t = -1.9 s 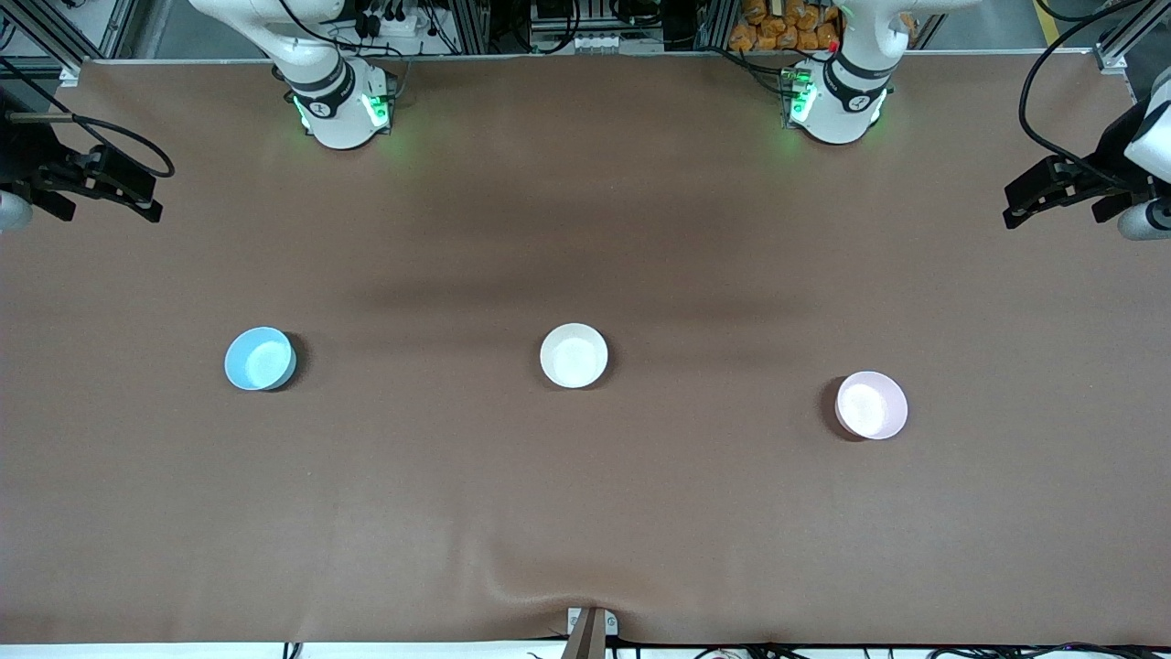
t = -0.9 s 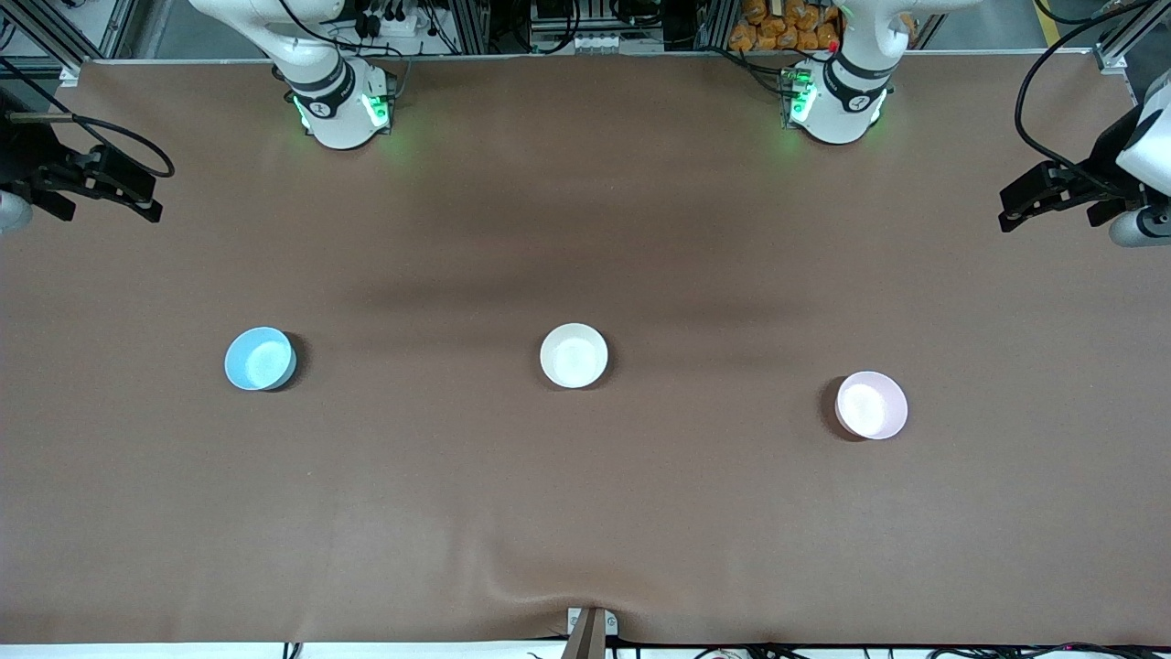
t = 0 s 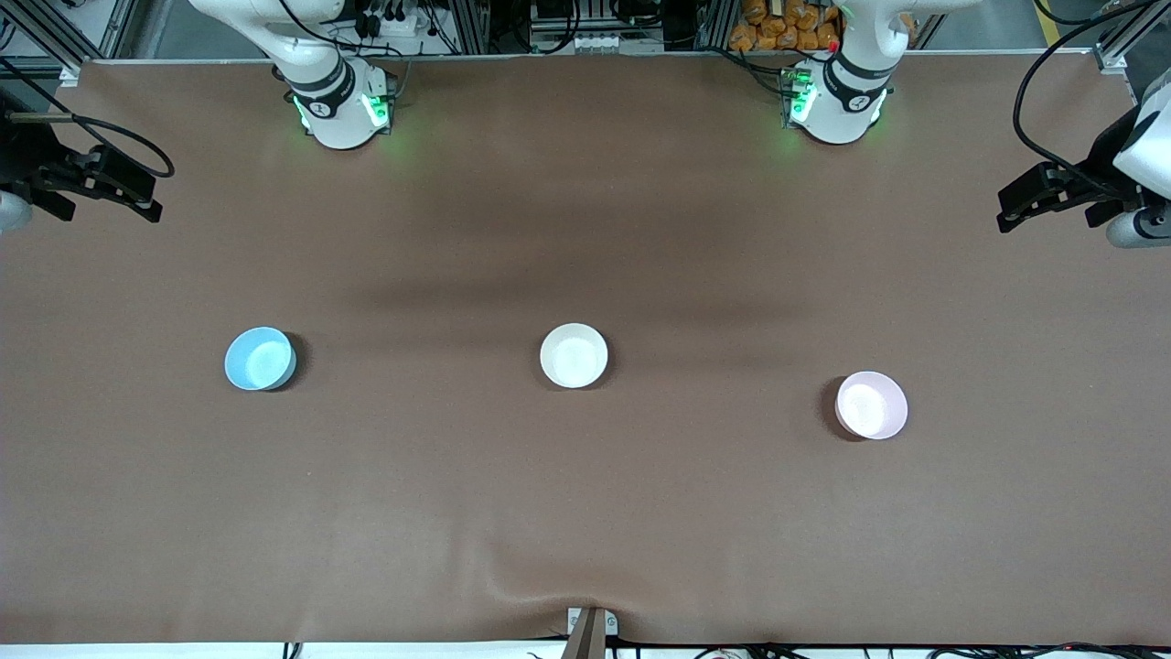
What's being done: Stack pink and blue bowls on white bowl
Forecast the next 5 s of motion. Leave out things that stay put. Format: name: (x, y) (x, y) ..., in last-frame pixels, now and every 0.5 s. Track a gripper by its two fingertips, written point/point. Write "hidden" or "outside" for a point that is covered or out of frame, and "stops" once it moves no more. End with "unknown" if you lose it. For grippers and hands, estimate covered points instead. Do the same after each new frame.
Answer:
robot's left gripper: (1001, 229)/(1083, 223) (997, 230)/(1078, 225) (992, 236)/(1072, 230) (963, 317)/(1035, 311) (924, 378)/(987, 374) (897, 406)/(952, 401) (888, 409)/(938, 404) (885, 405)/(931, 402) (884, 406)/(917, 403) (887, 405)/(910, 403) (896, 406)/(898, 406)

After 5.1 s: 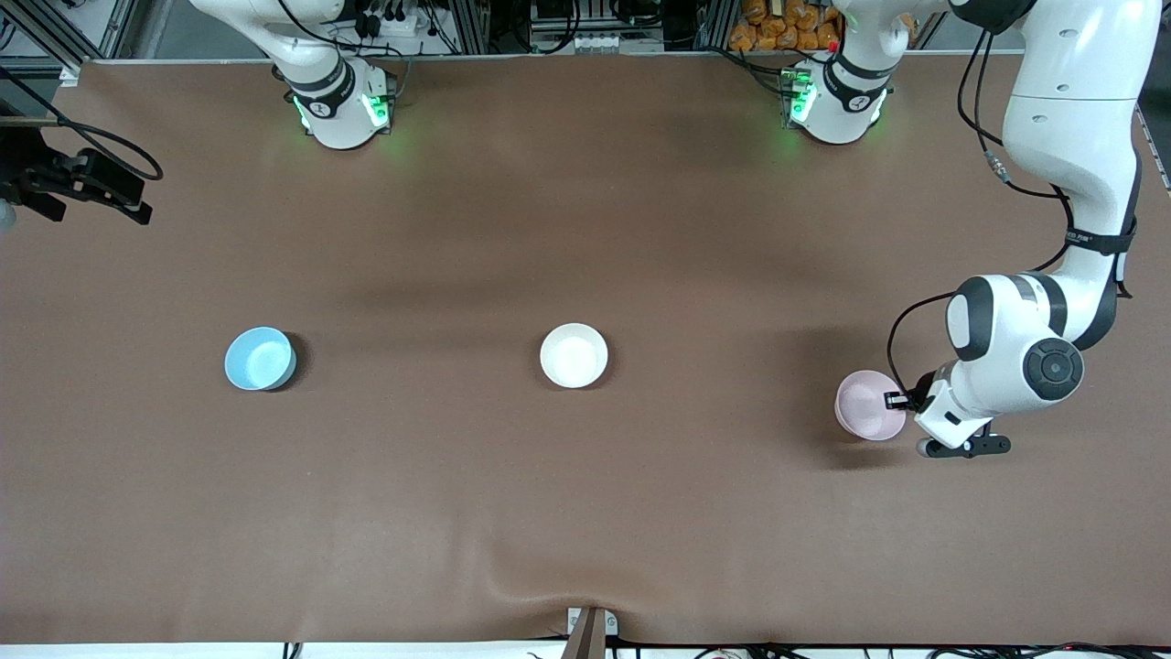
pink bowl: (871, 405) (843, 400) (792, 387) (701, 360) (627, 338) (599, 331) (574, 327) (574, 342) (573, 348) stops
robot's left gripper: (896, 407)/(898, 407) (879, 410)/(881, 410) (824, 395)/(826, 395) (731, 371)/(732, 371) (632, 333)/(633, 333) (596, 323)/(598, 323) (601, 330)/(603, 331) (603, 346)/(604, 346) (600, 351)/(601, 351) (599, 353)/(600, 353) (587, 356)/(607, 359)

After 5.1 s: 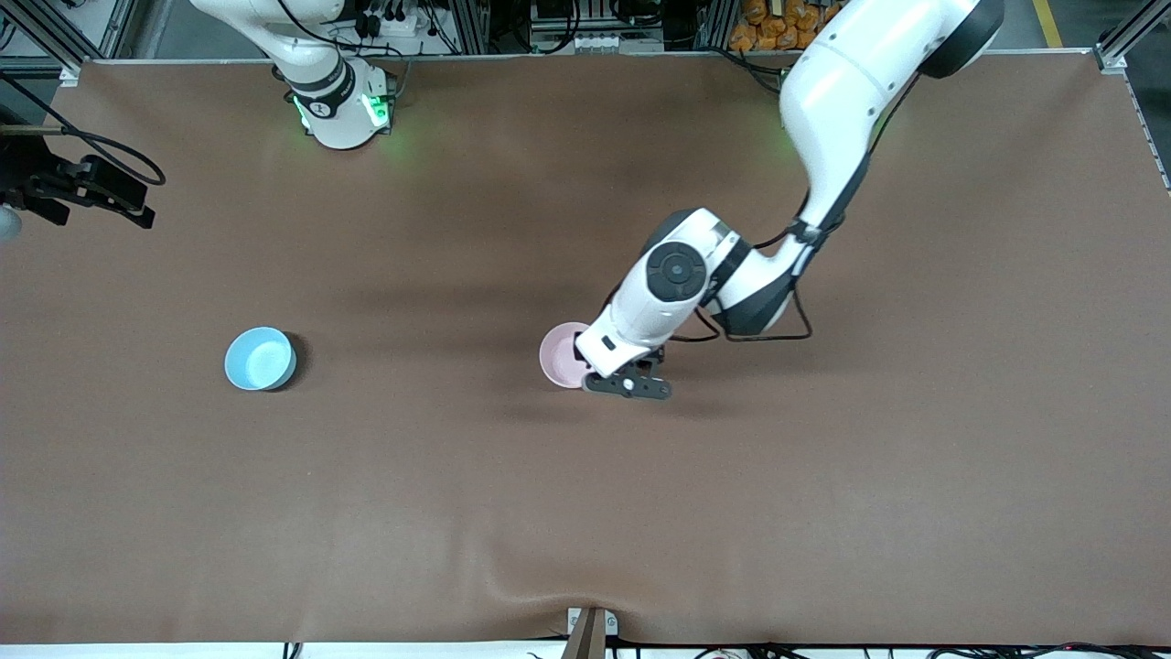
blue bowl: (260, 359) (260, 359) (260, 359) (260, 359) (260, 359) (263, 357) (270, 354) (324, 351) (405, 348) (510, 350) (572, 353)
robot's left gripper: (587, 364)/(617, 368) (782, 367)/(850, 371) (865, 298)/(941, 301) (943, 250)/(1026, 246) (952, 228)/(1032, 222) (955, 216)/(1037, 213) (994, 204)/(1077, 196) (1009, 208)/(1090, 198) (1025, 211)/(1105, 199) stops
robot's right gripper: (69, 218)/(148, 220) (88, 241)/(162, 244) (129, 300)/(188, 306) (186, 333)/(233, 337) (191, 341)/(230, 345) (227, 348)/(245, 350) (236, 350)/(237, 350) (238, 338)/(239, 339) (356, 334)/(357, 335) (494, 328)/(495, 328) (554, 327)/(555, 328)

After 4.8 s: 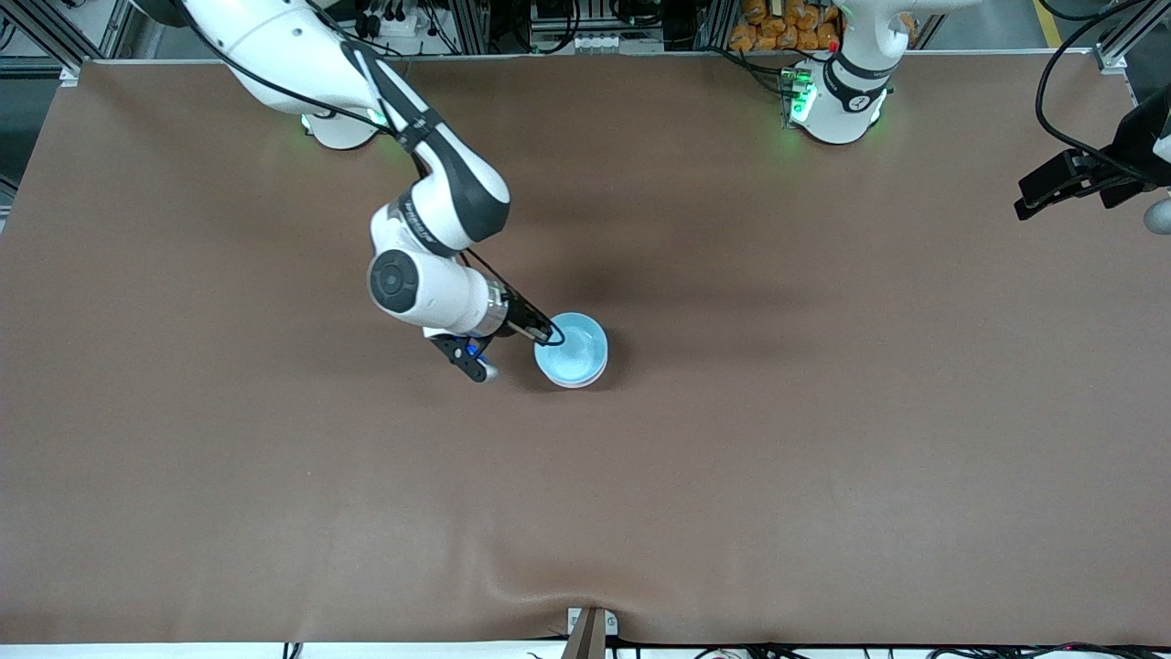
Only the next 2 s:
robot's right gripper: (546, 324)/(547, 325) (550, 332)/(551, 333) (540, 331)/(554, 343) (462, 337)/(503, 368) (319, 358)/(371, 375)

